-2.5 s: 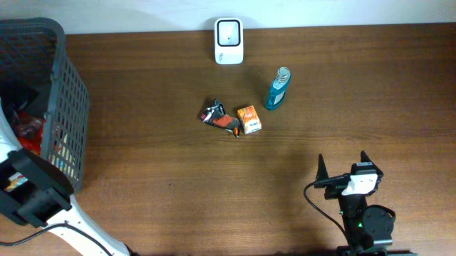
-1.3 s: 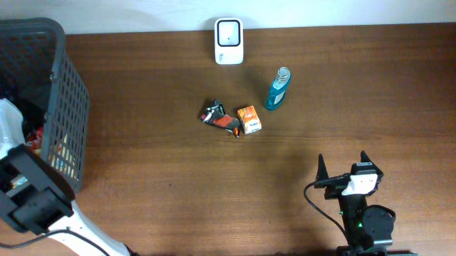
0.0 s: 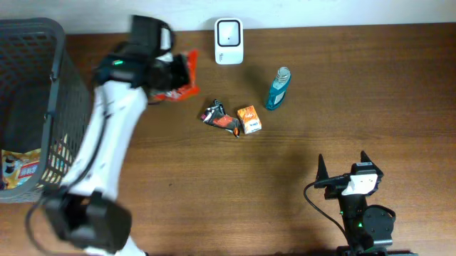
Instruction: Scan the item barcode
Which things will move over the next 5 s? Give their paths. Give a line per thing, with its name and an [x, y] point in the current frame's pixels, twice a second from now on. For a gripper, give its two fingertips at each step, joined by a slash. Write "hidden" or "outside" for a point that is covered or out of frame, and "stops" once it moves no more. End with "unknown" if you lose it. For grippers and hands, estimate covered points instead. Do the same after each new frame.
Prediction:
red snack bag: [178, 80] [195, 102] stops
yellow printed bag: [26, 168] [26, 168] [26, 168] [26, 168] [26, 168] [26, 168] [26, 168] [26, 168] [23, 129] [51, 39] [200, 87]
robot's left gripper: [181, 76]/[181, 76] [198, 100]/[198, 100] [183, 104]/[210, 104] [121, 25]/[164, 19] outside [18, 157]/[37, 126] [32, 185]/[49, 155] [41, 173]/[44, 168] [23, 135]/[23, 135] [27, 39]/[27, 39] [191, 77]/[191, 77]

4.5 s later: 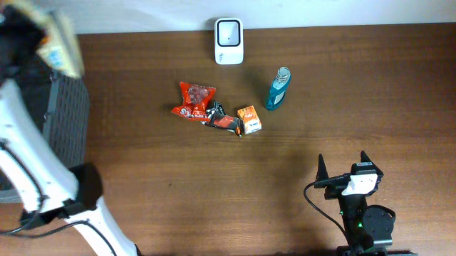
yellow printed bag: [51, 39] [200, 87] [209, 106] [218, 126] [222, 134] stops
robot's left gripper: [27, 39]/[27, 39] [191, 77]/[191, 77] [210, 127]/[228, 128] [174, 84]/[213, 83] [124, 80]/[162, 69] stops
robot's right gripper: [321, 155]/[359, 152] [321, 155]/[359, 152] [321, 155]/[359, 152] [321, 155]/[359, 152] [321, 155]/[359, 152] [321, 155]/[359, 152] [314, 154]/[352, 143] [299, 191]/[336, 158] [308, 169]/[347, 138] [289, 150]/[314, 119] [257, 136]/[282, 123]

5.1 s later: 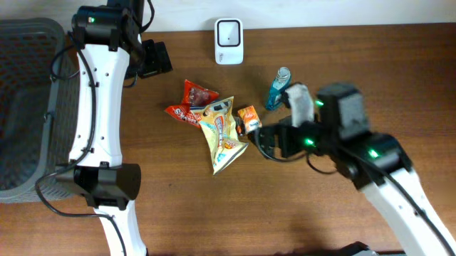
yellow printed bag: [222, 134] [222, 134] [226, 137] [230, 140] stops
blue mouthwash bottle: [278, 90] [278, 90] [278, 90] [278, 90] [278, 90] [278, 90] [279, 89] [280, 89] [283, 89] [294, 99] [290, 100]
robot's right gripper: [249, 135]/[279, 123] [206, 136]/[236, 123] [207, 146]/[235, 134] [219, 167]/[244, 149] [211, 118]/[243, 102] [259, 75]/[287, 52] [276, 68]/[299, 51] [277, 80]/[288, 70] [285, 79]/[293, 75] [295, 96]/[304, 95] [296, 123]/[305, 122]

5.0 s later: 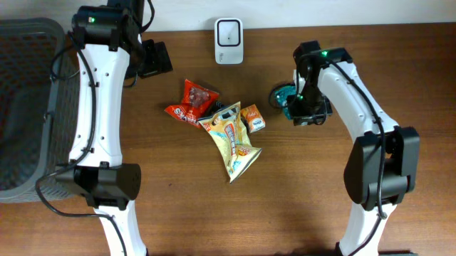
blue mouthwash bottle: [290, 100] [291, 105] [291, 108] [292, 109] [292, 109] [290, 104] [260, 70] [227, 42] [242, 40] [326, 50] [426, 95]
robot's right gripper: [296, 123]/[305, 122] [294, 133]/[302, 132] [290, 134]/[308, 131] [276, 82]/[306, 78] [279, 103]/[305, 99] [283, 107]/[301, 105] [251, 54]/[269, 51] [218, 43]/[234, 40] [223, 38]/[240, 37] [337, 20]/[358, 28] [450, 81]/outside

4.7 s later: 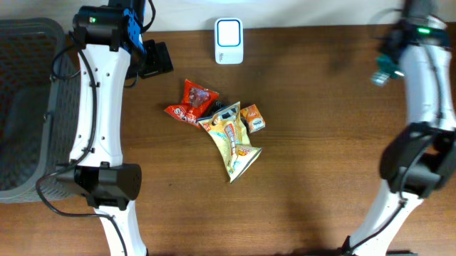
yellow printed bag: [232, 141] [232, 141] [232, 141] [232, 141] [232, 141] [235, 141] [241, 143] [237, 144] [235, 146] stops
blue mouthwash bottle: [390, 62] [449, 117] [455, 133] stops
robot's right gripper: [398, 48]/[415, 61] [451, 103]/outside outside [405, 51]/[414, 75] [259, 101]/[270, 101] [226, 139]/[227, 139] [234, 143]/[234, 143] [247, 136]/[248, 136] [249, 138]/[249, 138] [260, 113]/[260, 113] [254, 141]/[286, 135]

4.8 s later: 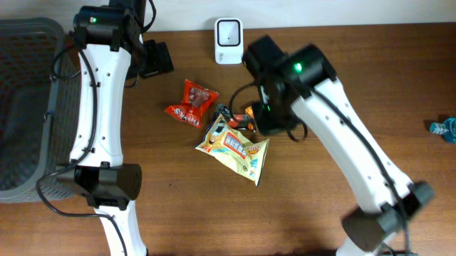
yellow printed bag: [234, 149] [234, 149] [234, 149] [227, 150] [215, 153] [212, 154] [216, 152] [221, 150] [224, 149] [219, 149] [213, 149]
robot's left gripper: [126, 81]/[164, 69] [163, 83]/[177, 79] [210, 119]/[210, 119] [218, 146]/[218, 146] [189, 158]/[189, 158] [185, 141]/[185, 141] [192, 143]/[192, 143] [216, 137]/[216, 137] [195, 149]/[195, 149] [184, 135]/[184, 135] [176, 143]/[176, 143]
robot's right gripper: [271, 128]/[274, 127] [250, 147]/[253, 147] [261, 156]/[261, 156] [258, 161]/[258, 161] [283, 142]/[283, 142] [227, 141]/[227, 141] [245, 139]/[245, 139] [251, 135]/[251, 135] [276, 147]/[276, 147] [237, 131]/[237, 131] [241, 146]/[241, 146]

